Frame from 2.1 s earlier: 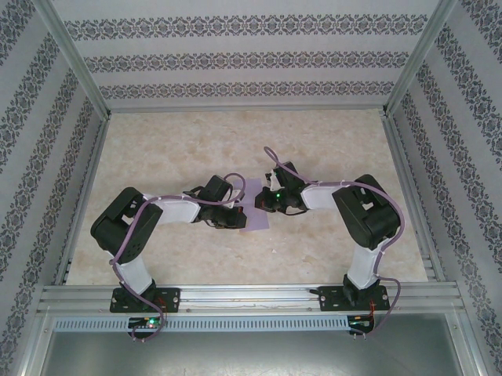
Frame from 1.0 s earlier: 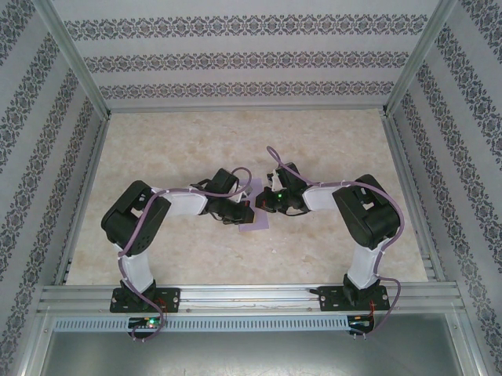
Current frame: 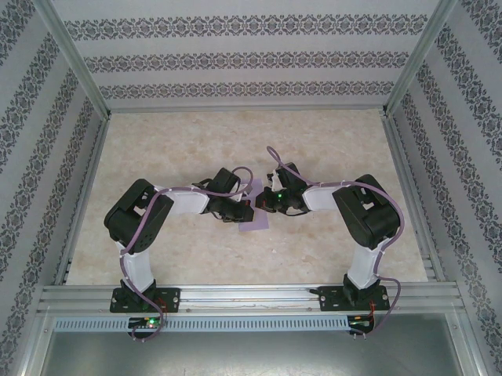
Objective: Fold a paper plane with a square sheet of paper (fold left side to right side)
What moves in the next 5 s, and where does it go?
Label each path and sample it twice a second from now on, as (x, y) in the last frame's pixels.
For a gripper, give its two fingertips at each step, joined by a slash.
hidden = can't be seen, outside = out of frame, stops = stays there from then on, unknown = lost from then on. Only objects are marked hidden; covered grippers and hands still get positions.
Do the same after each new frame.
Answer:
robot's left gripper: (253, 220)/(253, 220) (250, 223)/(251, 223) (246, 226)/(248, 227) (243, 230)/(244, 231) (236, 220)/(240, 220) (238, 215)/(242, 215) (244, 211)/(244, 211) (242, 202)/(242, 202) (241, 204)/(241, 204) (237, 209)/(239, 209) (235, 211)/(238, 211)
robot's right gripper: (256, 206)/(256, 206) (256, 206)/(256, 206) (256, 206)/(256, 206) (256, 206)/(256, 206) (256, 201)/(257, 201) (261, 202)/(264, 203) (265, 200)/(273, 203) (253, 197)/(262, 200) (248, 194)/(255, 198) (245, 195)/(251, 198) (244, 199)/(250, 201)

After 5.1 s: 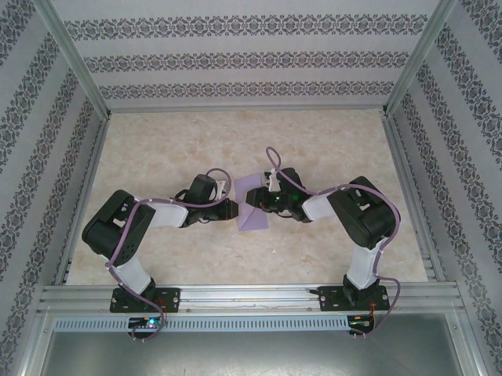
purple paper sheet: (250, 201) (250, 200) (258, 166) (271, 137) (264, 134) (258, 138) (259, 139) (258, 140) (245, 152) (203, 174) (229, 193)
robot's left gripper: (235, 211)/(238, 211) (233, 205)/(238, 205) (210, 172)/(227, 176) (222, 154)/(231, 157) (243, 159)/(245, 162) (250, 161)/(252, 162) (251, 161)/(252, 161) (251, 163)/(251, 163) (242, 169)/(242, 169) (213, 188)/(213, 188) (216, 207)/(216, 207)
robot's right gripper: (244, 199)/(249, 202) (245, 199)/(246, 199) (255, 167)/(255, 167) (271, 138)/(271, 138) (262, 138)/(262, 138) (255, 138)/(255, 138) (255, 138)/(255, 138) (257, 139)/(258, 140) (280, 148)/(288, 149) (313, 169)/(333, 176) (318, 173)/(339, 182)

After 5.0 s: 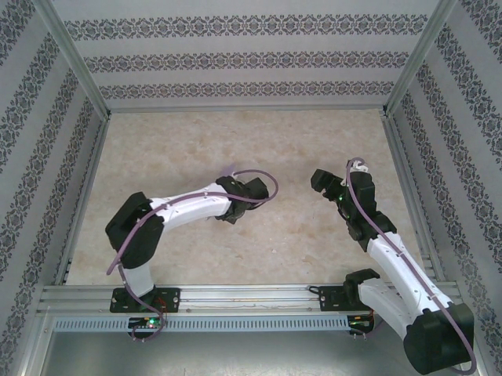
purple paper sheet: (229, 193) (234, 202) (236, 206) stops
robot's left gripper: (216, 206)/(216, 206) (234, 219)/(248, 224) (243, 205)/(259, 208) (213, 187)/(229, 187) (203, 186)/(218, 186) (204, 192)/(219, 191) (215, 209)/(227, 206) (220, 214)/(228, 212) stops
robot's right gripper: (318, 173)/(339, 182) (315, 175)/(335, 184) (306, 181)/(322, 188) (268, 191)/(275, 194) (245, 202)/(245, 202) (244, 206)/(244, 206) stops

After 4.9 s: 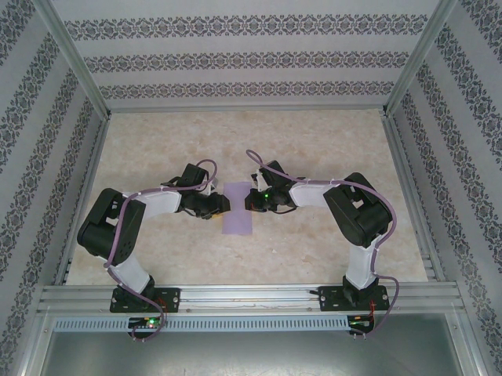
robot's left gripper: (223, 213)/(230, 210) (224, 212)/(230, 209) (225, 210)/(232, 207) (226, 210)/(233, 207) (225, 209)/(232, 207) (228, 210)/(228, 210) (226, 212)/(226, 212) (225, 213)/(225, 213) (226, 212)/(226, 212) (225, 213)/(226, 211) (219, 203)/(226, 199)
robot's right gripper: (247, 207)/(247, 207) (247, 207)/(247, 207) (247, 207)/(247, 207) (247, 207)/(247, 207) (247, 207)/(247, 207) (248, 206)/(250, 207) (247, 206)/(257, 203) (234, 243)/(244, 227) (225, 239)/(235, 223) (227, 231)/(229, 228) (235, 231)/(235, 231)

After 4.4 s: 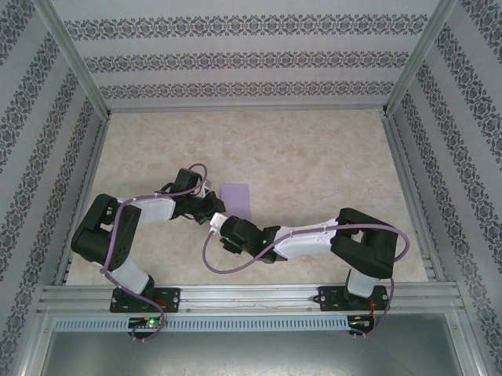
robot's left gripper: (225, 212)/(226, 211) (220, 207)/(227, 203) (226, 200)/(230, 198) (230, 204)/(233, 204) (230, 206)/(231, 206) (230, 206)/(231, 206) (230, 206)/(231, 206) (231, 206)/(231, 206) (231, 206)/(231, 206) (230, 206)/(232, 206) (230, 194)/(233, 193)
robot's right gripper: (225, 234)/(230, 226) (235, 230)/(235, 230) (232, 233)/(232, 233) (232, 234)/(232, 234) (236, 229)/(236, 229) (243, 223)/(243, 223) (247, 222)/(247, 222) stops

